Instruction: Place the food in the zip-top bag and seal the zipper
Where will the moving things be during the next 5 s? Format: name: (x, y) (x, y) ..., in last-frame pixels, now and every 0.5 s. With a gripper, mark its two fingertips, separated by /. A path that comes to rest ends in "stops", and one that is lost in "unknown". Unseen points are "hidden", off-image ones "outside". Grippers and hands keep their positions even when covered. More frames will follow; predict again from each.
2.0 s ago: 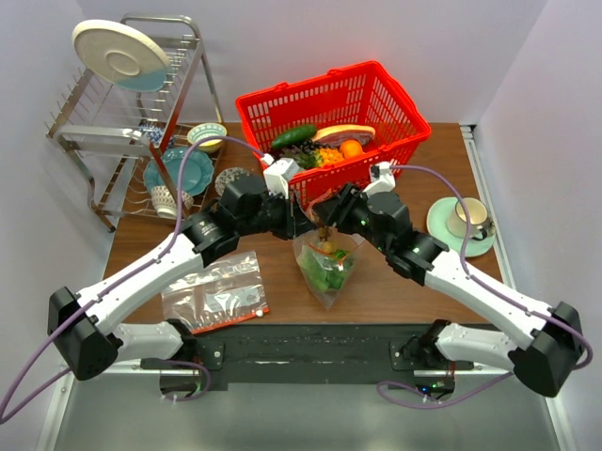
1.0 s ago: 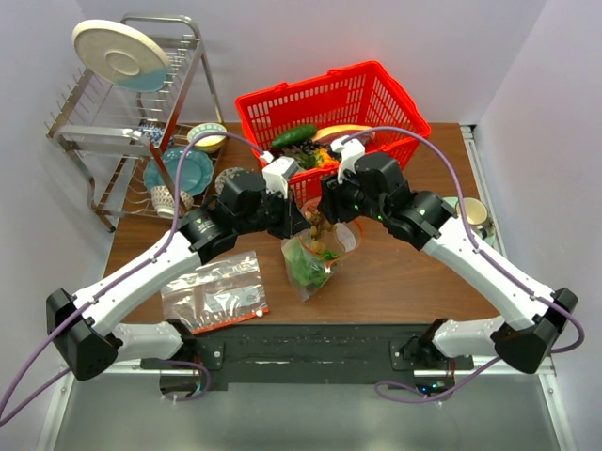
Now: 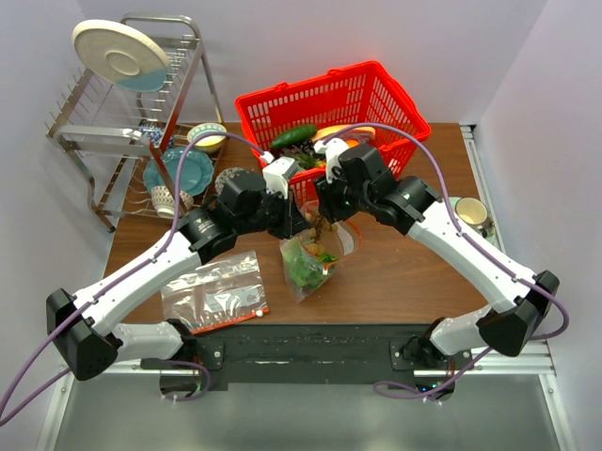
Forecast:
filled clear zip-top bag: (317, 248) (319, 248) (323, 243) (330, 238) (319, 243) (301, 260) (320, 245) (297, 236) (265, 230) (262, 243) (264, 245)
bunch of tan longans: (318, 234) (320, 236) (326, 229) (331, 221) (321, 228) (289, 241) (314, 233) (298, 219) (269, 218) (263, 228) (267, 230)
green lettuce: (307, 265) (309, 266) (316, 263) (327, 261) (314, 263) (297, 268) (314, 260) (284, 251) (262, 242) (251, 258) (252, 259)
robot's left gripper: (309, 224)/(309, 224) (309, 224)/(309, 224) (314, 223)/(314, 223) (316, 225)/(316, 225) (319, 223)/(319, 223) (321, 226)/(321, 226) (310, 219)/(310, 219) (287, 204)/(287, 204) (245, 196)/(245, 196) (245, 214)/(245, 214) (252, 217)/(252, 217)
robot's right gripper: (320, 210)/(329, 203) (327, 211)/(327, 211) (343, 212)/(343, 212) (354, 198)/(354, 198) (344, 213)/(344, 213) (321, 228)/(321, 228) (309, 216)/(323, 212) (337, 178)/(359, 171) (332, 125)/(354, 121) (321, 137)/(346, 137) (304, 131)/(327, 131)

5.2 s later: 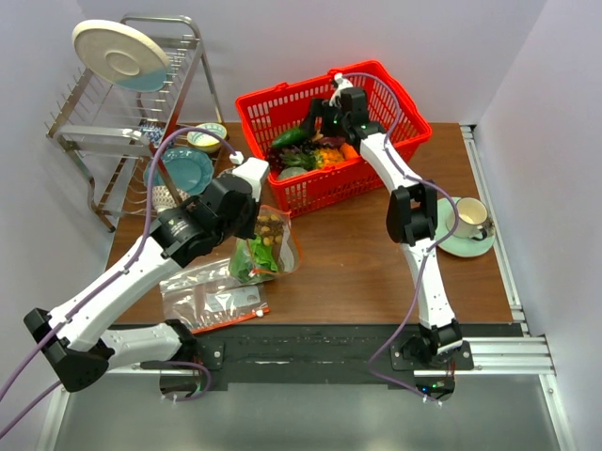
red plastic basket: (332, 134) (332, 134) (334, 137) (336, 140) (346, 151) (357, 168) stops
green cucumber: (293, 136) (293, 136) (296, 138) (298, 139) (306, 146) (314, 158) (314, 159) (311, 158) (307, 156) (303, 159) (302, 160)
bunch of red grapes: (279, 158) (279, 158) (280, 159) (281, 161) (288, 167) (297, 178) stops
bunch of black grapes: (308, 148) (308, 148) (309, 150) (311, 152) (319, 161) (327, 174) stops
orange: (351, 149) (351, 149) (354, 153) (356, 156) hidden (374, 187) (374, 187) (374, 184) stops
small pineapple: (317, 158) (317, 158) (319, 160) (321, 162) (328, 172) (338, 188) stops
robot's right gripper: (301, 126)/(324, 128) (294, 114)/(313, 119) (323, 148)/(346, 151) (343, 154)/(371, 152) (360, 183)/(385, 177) (338, 192)/(363, 183) (324, 166)/(349, 159) (322, 159)/(347, 149) (316, 160)/(333, 151) (318, 174)/(329, 167) (310, 166)/(327, 155)

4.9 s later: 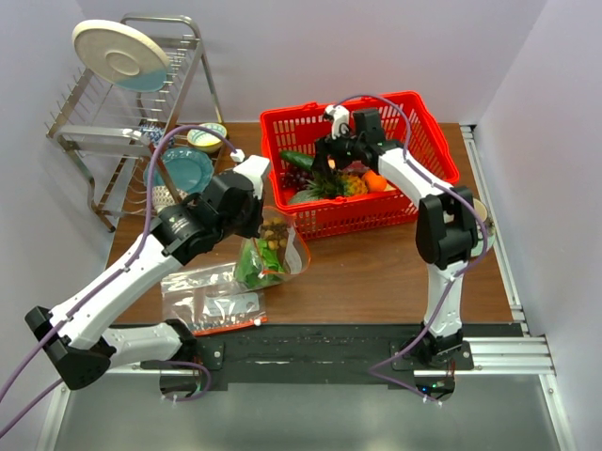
filled clear zip-top bag: (271, 251) (271, 251) (273, 250) (274, 250) (277, 252) (285, 258) (291, 263) (286, 260) (293, 263) stops
green cucumber: (302, 161) (302, 155) (307, 139) (315, 148) (311, 207) (307, 234) (302, 256) (298, 255) (302, 256) (301, 255) (296, 255)
bunch of tan longans: (275, 233) (275, 232) (277, 232) (278, 232) (279, 232) hidden hidden hidden (293, 230) stops
green lettuce: (259, 263) (259, 263) (261, 262) (262, 263) (263, 266) (272, 272) (277, 276) (273, 273) (283, 279) (282, 279) (287, 278)
robot's left gripper: (261, 219)/(261, 219) (261, 219)/(261, 219) (264, 219)/(264, 219) (267, 220)/(267, 220) (269, 220)/(269, 220) (278, 224)/(278, 224) (299, 239)/(299, 239) (294, 233)/(294, 233) (288, 233)/(288, 233) (286, 231)/(286, 231) (278, 231)/(278, 231)
robot's right gripper: (312, 169)/(329, 158) (310, 168)/(322, 161) (318, 152)/(329, 146) (332, 156)/(345, 153) (325, 241)/(336, 235) (319, 266)/(330, 262) (296, 260)/(309, 258) (287, 258)/(299, 256) (297, 252)/(314, 247) (325, 258)/(341, 253) (330, 252)/(330, 252)

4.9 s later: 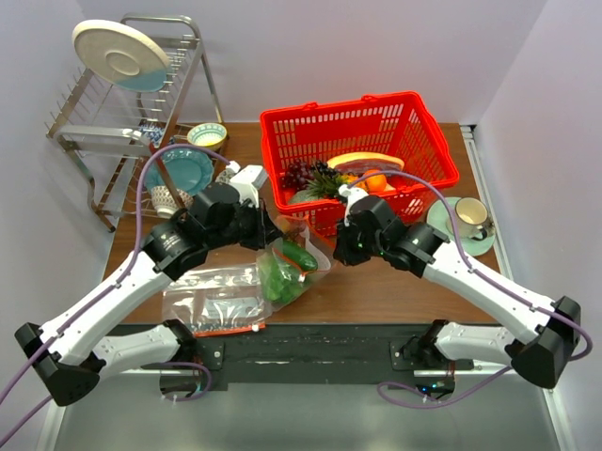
filled clear zip-top bag: (293, 264) (288, 252) (263, 250) (265, 256) (260, 254) stops
green cucumber: (299, 255) (280, 257) (266, 251) (274, 256) (268, 252) (266, 253) stops
bunch of tan longans: (293, 232) (278, 236) (256, 226) (264, 232) (258, 227) (256, 226) stops
green lettuce: (281, 280) (301, 269) (260, 272) (253, 275) (246, 271) stops
bunch of red grapes: (298, 174) (298, 174) (298, 174) (298, 174) (298, 174) (298, 174) (298, 173) (297, 173) (296, 172) (297, 169) (300, 149)
robot's left gripper: (281, 232)/(281, 232) (263, 243)/(263, 243) (237, 218)/(237, 218) (253, 236)/(253, 236) (246, 229)/(246, 229) (247, 230)/(247, 230) (247, 230)/(247, 230) (246, 230)/(246, 230) stops
robot's right gripper: (335, 255)/(336, 254) (289, 230)/(289, 230) (271, 232)/(275, 230) (290, 186)/(301, 182) (302, 151)/(320, 148) (298, 160)/(320, 155) (290, 150)/(313, 145) (291, 154)/(314, 149) (291, 171)/(314, 164) (292, 166)/(303, 163) (303, 143)/(312, 141)

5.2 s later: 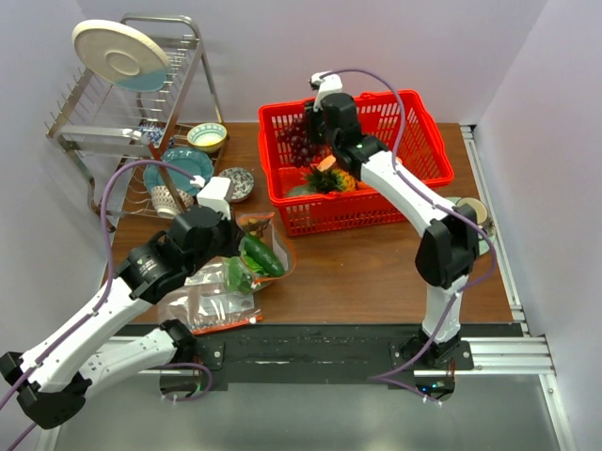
filled clear zip-top bag: (257, 254) (257, 254) (259, 254) (259, 253) (259, 253) (258, 254) (258, 254) (259, 254) (259, 254) (263, 253) (270, 251)
green cucumber: (262, 255) (264, 254) (265, 253) (266, 253) (266, 252) (265, 253) (265, 253) (267, 254) (268, 254) (272, 253) (278, 250)
bunch of tan longans: (253, 227) (254, 226) (256, 225) (256, 225) (257, 225) (256, 225) (256, 225) (259, 226) (261, 227) (267, 226) (274, 225)
bunch of red grapes: (301, 142) (320, 144) (328, 150) (333, 160) (318, 172) (292, 183) stops
bunch of black grapes: hidden (324, 167) (332, 172) (330, 181) (330, 181) (329, 179) (332, 179) (339, 171) (340, 160) (333, 172) (322, 204)
robot's left gripper: (242, 231)/(242, 231) (244, 229)/(244, 229) (246, 229)/(246, 229) (247, 229)/(247, 229) (250, 228)/(250, 228) (248, 229)/(248, 229) (248, 229)/(248, 229) (250, 230)/(250, 230) (257, 229)/(257, 229) (260, 227)/(260, 227) (270, 219)/(270, 219)
robot's right gripper: (307, 124)/(315, 122) (328, 123)/(336, 120) (327, 129)/(334, 127) (348, 135)/(355, 134) (308, 157)/(326, 153) (309, 154)/(334, 148) (306, 156)/(332, 152) (327, 158)/(337, 155) (341, 123)/(351, 121) (310, 152)/(316, 149) (284, 205)/(287, 201)

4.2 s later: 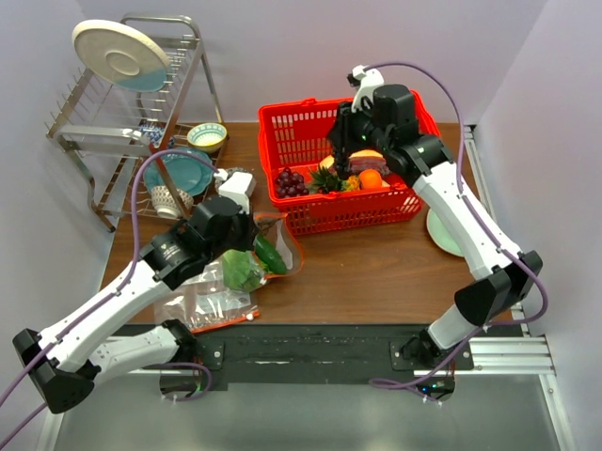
filled clear zip-top bag: (260, 254) (266, 252) (273, 251) (279, 249) (287, 252) (294, 255) (294, 257) (296, 258) (295, 261) (352, 247) (321, 261)
empty clear zip-top bag: (204, 295) (209, 294) (215, 293) (220, 292) stops
green cucumber: (268, 255) (275, 252) (281, 248) (288, 245) (295, 246) (303, 246) (299, 250) (298, 253) (295, 254) (347, 233) (322, 253)
bunch of tan longans: (262, 227) (270, 226) (278, 224) (286, 222) hidden hidden (297, 230) (299, 232) (298, 234) (326, 227) (314, 229)
green lettuce: (242, 269) (249, 267) (256, 264) (263, 262) (276, 265) (288, 268) (283, 271) (285, 275) (282, 276) (370, 258) (320, 287)
bunch of black grapes: (340, 155) (328, 187) (317, 219) (305, 251) (309, 245) (313, 239) (310, 248) (309, 252) (307, 256) (336, 244) (317, 264)
robot's left gripper: (257, 228)/(257, 228) (264, 223)/(264, 223) (275, 220)/(275, 220) (278, 216)/(278, 216) (292, 218)/(292, 218) (294, 219)/(294, 219) (293, 224)/(293, 224) (292, 228)/(292, 228) (290, 229)/(290, 229) (300, 244)/(300, 244) (298, 235)/(298, 235)
robot's right gripper: (328, 135)/(337, 132) (296, 179)/(299, 176) (286, 209)/(288, 204) (288, 234)/(292, 230) (276, 220)/(281, 217) (283, 223)/(303, 215) (303, 220)/(325, 210) (332, 242)/(347, 235) (340, 253)/(341, 252) (351, 208)/(351, 208) (345, 242)/(345, 242)

